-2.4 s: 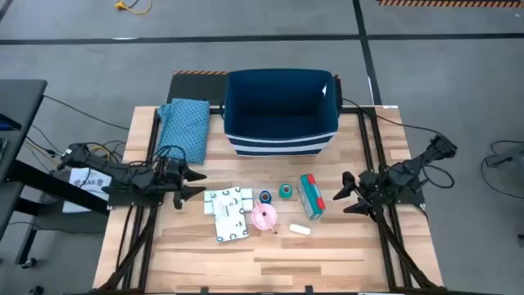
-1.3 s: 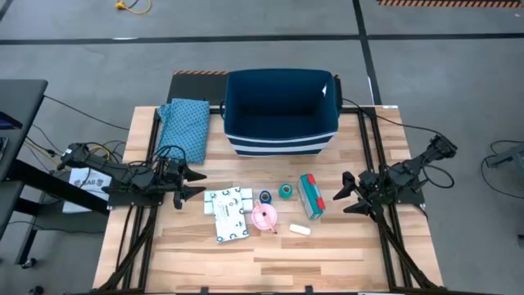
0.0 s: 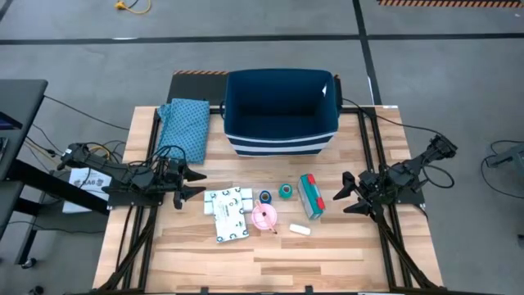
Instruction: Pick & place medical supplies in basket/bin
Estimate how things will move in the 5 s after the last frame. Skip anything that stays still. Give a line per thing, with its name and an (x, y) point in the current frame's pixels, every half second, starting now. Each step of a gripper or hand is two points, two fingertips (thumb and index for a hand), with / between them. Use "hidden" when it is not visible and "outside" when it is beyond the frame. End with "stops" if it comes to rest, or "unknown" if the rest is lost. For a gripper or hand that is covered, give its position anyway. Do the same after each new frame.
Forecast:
robot's right gripper: (342, 212)/(333, 200) (342, 212)/(333, 200) (344, 204)/(335, 193) (361, 165)/(354, 152) (335, 151)/(342, 139) (313, 174)/(323, 166) (308, 188)/(320, 181) (307, 190)/(319, 183) (309, 191)/(321, 184) (308, 197)/(319, 188) (306, 199)/(315, 189)

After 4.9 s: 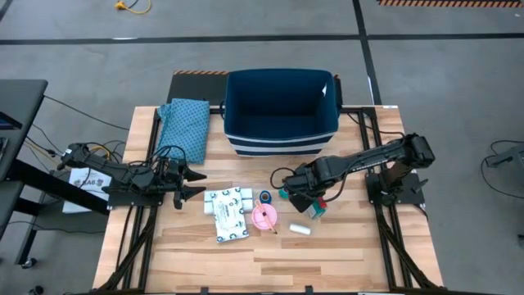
teal first aid box with red latches: (311, 197) (312, 195) (314, 193) (299, 185) (284, 176) (277, 139) (286, 96) (285, 89) (275, 101) (266, 112) (265, 118)
robot's left gripper: (207, 178)/(207, 188) (207, 178)/(207, 188) (207, 178)/(207, 188) (207, 178)/(207, 189) (207, 178)/(207, 189) (207, 178)/(207, 189) (207, 175)/(207, 187) (202, 166)/(203, 181) stops
robot's right gripper: (307, 198)/(317, 188) (306, 202)/(315, 192) (313, 198)/(320, 191) (317, 200)/(325, 193) (287, 192)/(292, 187) (267, 141)/(271, 134) (283, 96)/(288, 88) (280, 85)/(285, 75) (262, 100)/(266, 90) (263, 112)/(264, 102) (261, 116)/(262, 102)

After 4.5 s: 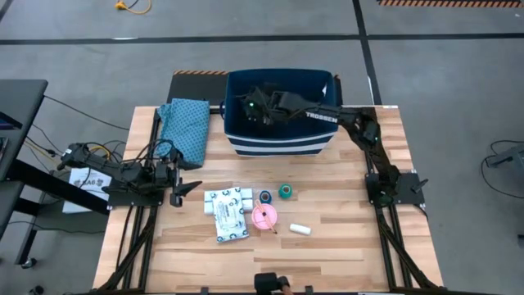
robot's left gripper: (203, 168)/(203, 182) (203, 168)/(203, 182) (203, 171)/(202, 185) (203, 172)/(202, 186) (203, 172)/(202, 186) (203, 172)/(202, 186) (204, 172)/(202, 186) (205, 176)/(203, 190) (204, 173)/(203, 187) (209, 176)/(208, 191) (211, 178)/(210, 193)
robot's right gripper: (263, 112)/(264, 102) (261, 116)/(262, 102) (260, 120)/(261, 105) (256, 97)/(260, 81) (271, 96)/(281, 80) (295, 153)/(301, 136) (295, 186)/(297, 168) (294, 197)/(294, 181) (295, 196)/(294, 180) (297, 199)/(296, 185) (294, 201)/(293, 187)

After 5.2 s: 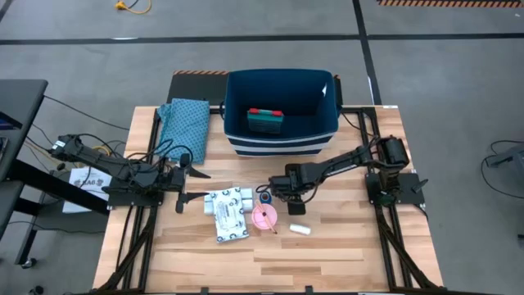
green bandage roll: hidden hidden hidden hidden hidden (276, 84) (272, 89) (264, 104) (258, 114) (257, 120) (256, 136)
operator's hand: outside outside outside outside outside outside (300, 283)/(312, 273) (286, 291)/(296, 281) (278, 292)/(289, 281) (280, 293)/(291, 284) outside
robot's right gripper: (290, 200)/(289, 186) (287, 200)/(285, 186) (288, 197)/(287, 190) (292, 192)/(291, 185) (274, 170)/(274, 162) (277, 93)/(280, 84) (275, 95)/(277, 89) (267, 114)/(269, 108) (264, 119)/(266, 109) (266, 123)/(269, 109) (281, 98)/(287, 83)

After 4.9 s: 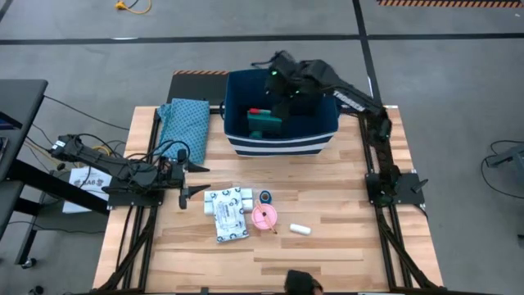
robot's right gripper: (277, 103)/(282, 88) (294, 108)/(299, 90) (287, 152)/(290, 134) (275, 185)/(277, 167) (295, 179)/(296, 161) (293, 198)/(293, 181) (292, 193)/(294, 177) (289, 200)/(289, 185) (278, 205)/(278, 191) (275, 208)/(273, 193) (269, 209)/(265, 194)

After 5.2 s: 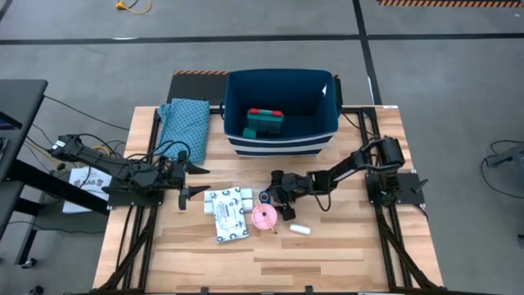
blue bandage roll: (264, 197) (264, 196) (264, 194) (267, 183) (270, 168) (272, 148) (285, 112) (291, 105) (296, 99) (297, 99) (292, 108)
robot's right gripper: (267, 207)/(263, 193) (266, 203)/(263, 191) (265, 199)/(264, 193) (266, 188)/(266, 182) (269, 175)/(270, 169) (267, 159)/(268, 152) (287, 110)/(290, 104) (297, 97)/(301, 93) (301, 105)/(304, 101) (300, 107)/(306, 98) (295, 113)/(302, 100)

